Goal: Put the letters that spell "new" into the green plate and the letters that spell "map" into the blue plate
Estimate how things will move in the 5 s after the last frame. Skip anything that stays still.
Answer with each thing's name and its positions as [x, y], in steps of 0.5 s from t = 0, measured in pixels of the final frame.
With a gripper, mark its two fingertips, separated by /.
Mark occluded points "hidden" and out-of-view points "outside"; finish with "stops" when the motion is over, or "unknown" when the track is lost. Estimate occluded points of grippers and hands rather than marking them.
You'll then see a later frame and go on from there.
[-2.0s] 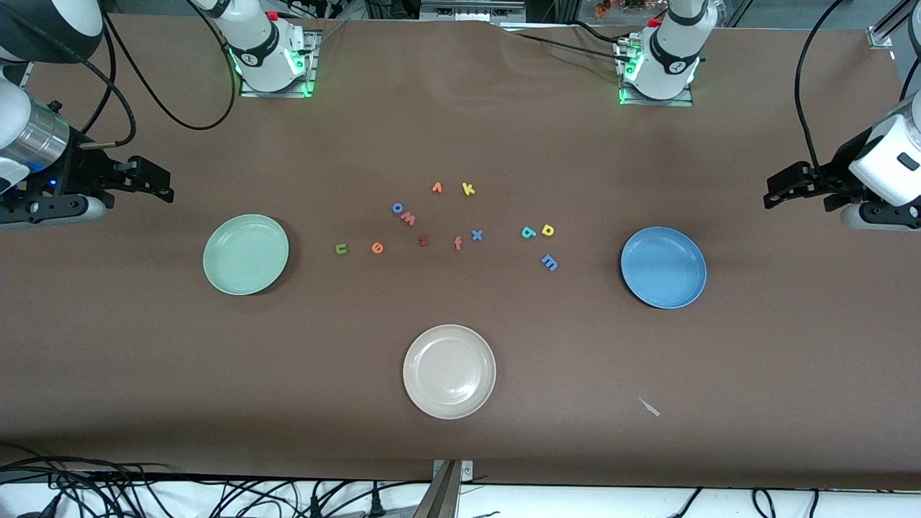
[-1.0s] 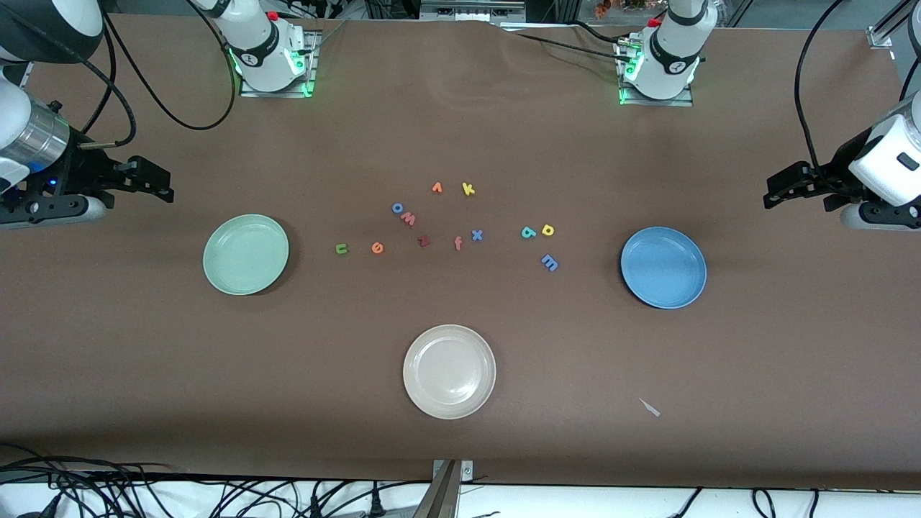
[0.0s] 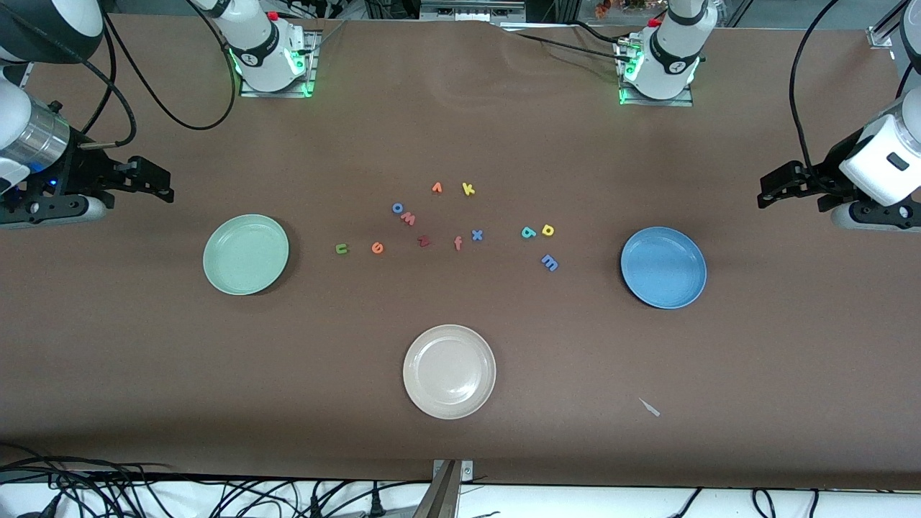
robot's left gripper: [761, 202]/[817, 205] [761, 202]/[817, 206] [761, 202]/[817, 206] [761, 202]/[817, 205] [760, 202]/[816, 206] [760, 202]/[816, 206] [758, 203]/[814, 206] [747, 206]/[802, 210] [671, 207]/[722, 213] [572, 242]/[615, 230] [544, 259]/[576, 238]
robot's right gripper: [117, 203]/[171, 198] [117, 203]/[171, 198] [117, 203]/[171, 198] [117, 203]/[171, 198] [117, 203]/[171, 198] [117, 203]/[171, 198] [117, 203]/[171, 197] [117, 203]/[171, 198] [120, 202]/[173, 199] [120, 201]/[172, 199] [145, 214]/[195, 213]

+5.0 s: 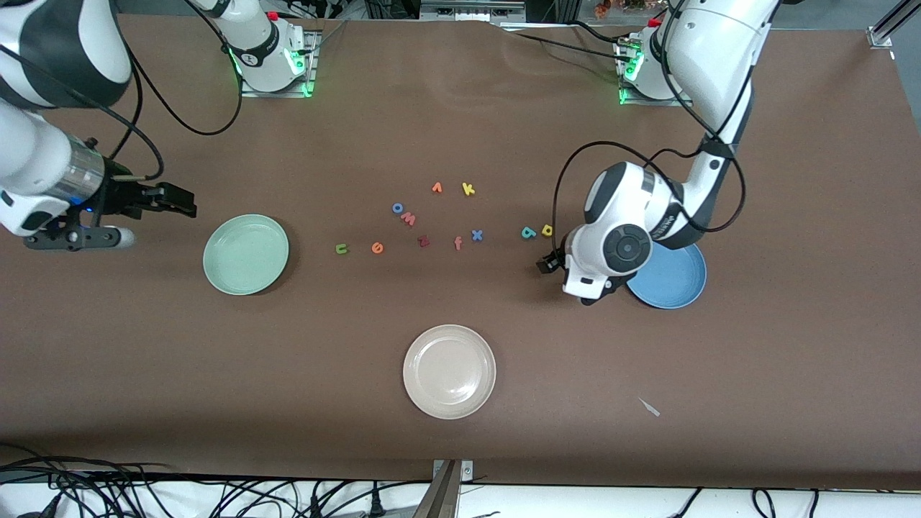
green letter n: [341, 249] [341, 249] [341, 249] [341, 249] [341, 249] [341, 249] [341, 249] [340, 250] [336, 252] [332, 254] [314, 256]
robot's left gripper: [545, 259]/[578, 238] [538, 265]/[566, 244] [542, 264]/[564, 247] [539, 266]/[557, 254] [542, 263]/[550, 257] [572, 253]/[582, 248] [639, 267]/[651, 266] [644, 267]/[661, 267] [596, 253]/[636, 258] [534, 208]/[571, 224] [532, 209]/[563, 228]
robot's right gripper: [143, 213]/[193, 212] [167, 213]/[217, 209] [216, 218]/[263, 213] [288, 222]/[328, 215] [310, 226]/[346, 219] [323, 239]/[356, 233] [327, 245]/[357, 238] [328, 247]/[356, 240] [332, 247]/[351, 243] [336, 248]/[346, 245] [268, 254]/[279, 251]

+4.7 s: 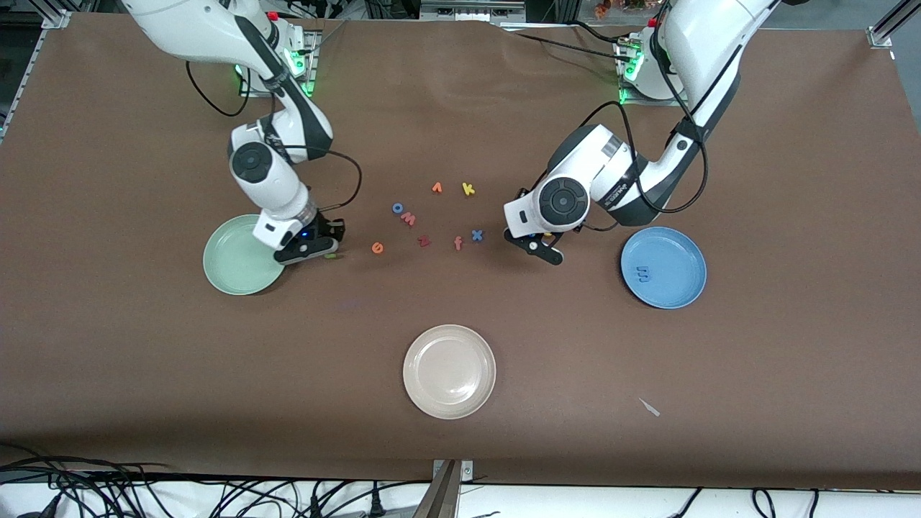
green letter n: [331, 255] [304, 257] [278, 259] [251, 262] stops
orange letter e: [377, 248] [377, 248] [377, 248] [377, 248] [377, 248] [374, 248] [370, 249] hidden hidden hidden [272, 240]
robot's left gripper: [529, 203]/[564, 221] [535, 214]/[565, 234] [541, 222]/[565, 240] [535, 224]/[556, 240] [543, 230]/[552, 237] [566, 226]/[576, 233] [645, 257]/[654, 267] [622, 246]/[647, 275] [562, 223]/[598, 239] [511, 215]/[549, 212] [509, 237]/[542, 223]
robot's right gripper: [324, 250]/[334, 248] [246, 253]/[258, 249] [251, 248]/[273, 243] [339, 248]/[361, 249] [369, 247]/[389, 252] [371, 247]/[391, 252] [367, 248]/[386, 254] [370, 250]/[380, 252] [354, 251]/[364, 253] [268, 248]/[279, 249] [245, 229]/[267, 230]

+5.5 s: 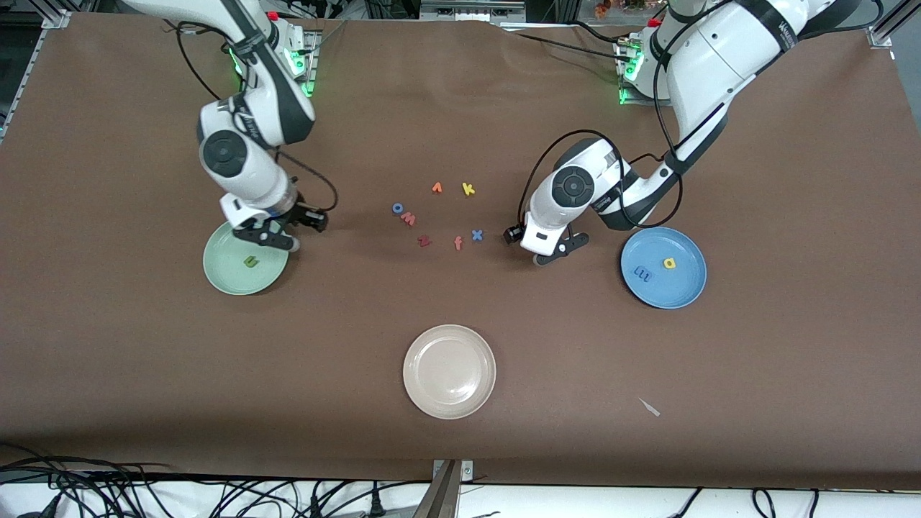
robot's left gripper: [512, 238]/[539, 225] [520, 233]/[529, 228] [520, 233]/[529, 228] [522, 235]/[532, 231] [547, 234]/[558, 230] [597, 247]/[608, 246] [628, 255]/[640, 257] [617, 252]/[647, 257] [611, 253]/[651, 261] [626, 250]/[671, 259] [642, 221]/[696, 231]
robot's right gripper: [298, 223]/[321, 228] [364, 218]/[384, 228] [395, 208]/[415, 217] [398, 209]/[418, 218] [399, 212]/[417, 220] [399, 215]/[413, 221] [392, 220]/[409, 227] [391, 220]/[408, 227] [382, 219]/[406, 228] [373, 219]/[405, 229] [370, 219]/[403, 232]

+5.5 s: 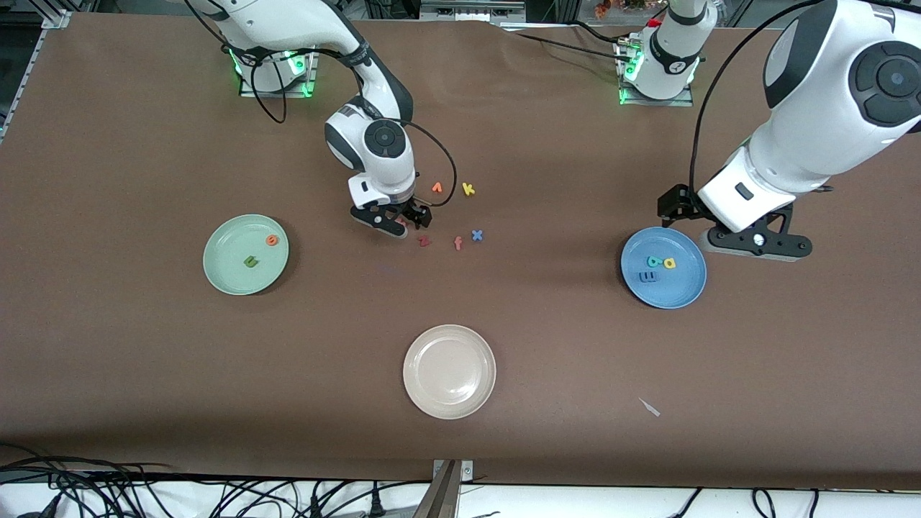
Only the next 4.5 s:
pinkish-red letter w: hidden hidden [399, 224] [384, 227] [328, 238] [289, 240] [259, 238] [245, 237] stops
robot's left gripper: [666, 221]/[721, 228] [704, 206]/[761, 208] [705, 199]/[763, 201] [705, 199]/[762, 201] [703, 191]/[760, 194] [712, 192]/[769, 194] [736, 196]/[791, 194] [742, 196]/[797, 193] [752, 198]/[807, 193] [754, 199]/[808, 195]
robot's right gripper: [385, 212]/[417, 226] [384, 214]/[414, 227] [386, 218]/[409, 228] [392, 222]/[405, 227] [330, 234]/[345, 238] [238, 233]/[255, 234] [205, 204]/[240, 205] [174, 209]/[223, 211] [120, 193]/[175, 187] [108, 195]/[166, 188]

